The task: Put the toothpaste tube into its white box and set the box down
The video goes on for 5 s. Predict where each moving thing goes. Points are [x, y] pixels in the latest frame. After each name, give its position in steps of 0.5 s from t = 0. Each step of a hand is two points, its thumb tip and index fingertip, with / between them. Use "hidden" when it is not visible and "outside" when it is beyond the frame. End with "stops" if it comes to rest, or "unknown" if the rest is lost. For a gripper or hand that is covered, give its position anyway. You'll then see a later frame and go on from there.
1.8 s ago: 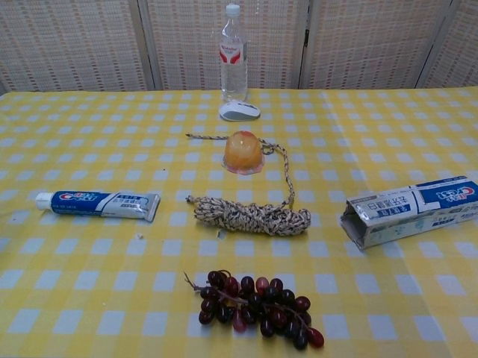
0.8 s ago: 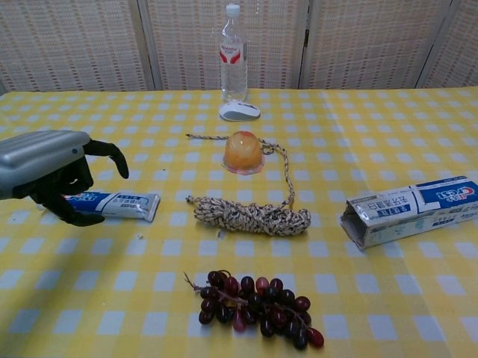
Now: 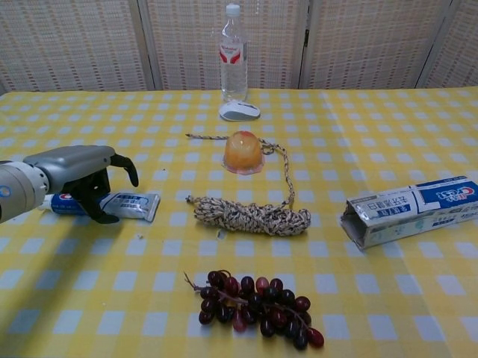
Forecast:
blue and white toothpaste tube: [99, 204] [99, 205] [108, 199] [132, 176] [143, 154] [130, 147] [122, 145] [117, 144] [125, 98] [177, 21] [220, 10]
white toothpaste box: [415, 211] [415, 211] [415, 211] [415, 211] [415, 211] [415, 211] [412, 208] [407, 199] [400, 171] [353, 162] [319, 167]
left robot hand: [118, 220]/[137, 185] [121, 217]/[131, 191] [130, 206]/[134, 182] [140, 173]/[134, 138] [136, 141]/[117, 94] [126, 130]/[106, 84] [116, 126]/[96, 81] [112, 123]/[90, 78] [119, 72]/[91, 34] outside outside
right robot hand: outside outside outside outside outside [463, 214]/[413, 166] [435, 219]/[391, 175] [421, 213]/[395, 175] [412, 193]/[398, 146] [366, 195]/[364, 142] [330, 202]/[335, 149]

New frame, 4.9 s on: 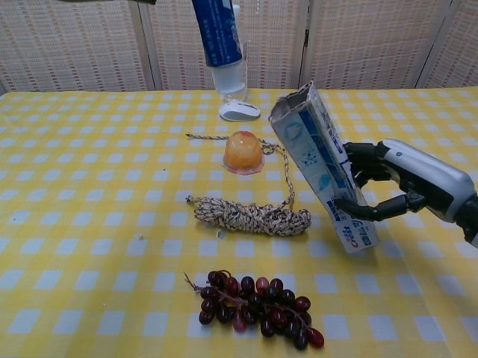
blue and white toothpaste tube: [214, 9] [241, 12] [265, 11] [271, 7] [280, 11] [284, 21] [288, 37] hidden hidden hidden hidden
white toothpaste box: [324, 168] [302, 165] [295, 167] [296, 154] [300, 133] [297, 122] [297, 118] [318, 122] [361, 133] [418, 187] [420, 204]
left robot hand: outside outside outside outside outside outside outside outside [114, 98]/[146, 6] [24, 156]/[73, 69] [16, 167]/[66, 83]
right robot hand: [335, 202]/[340, 149] [313, 200]/[318, 147] [306, 199]/[311, 146] [305, 190]/[314, 137] [307, 173]/[319, 121] [303, 163]/[317, 112] [304, 160]/[317, 108] [326, 164]/[335, 109] [377, 170]/[373, 109] [438, 210]/[417, 160] [441, 221]/[411, 179]

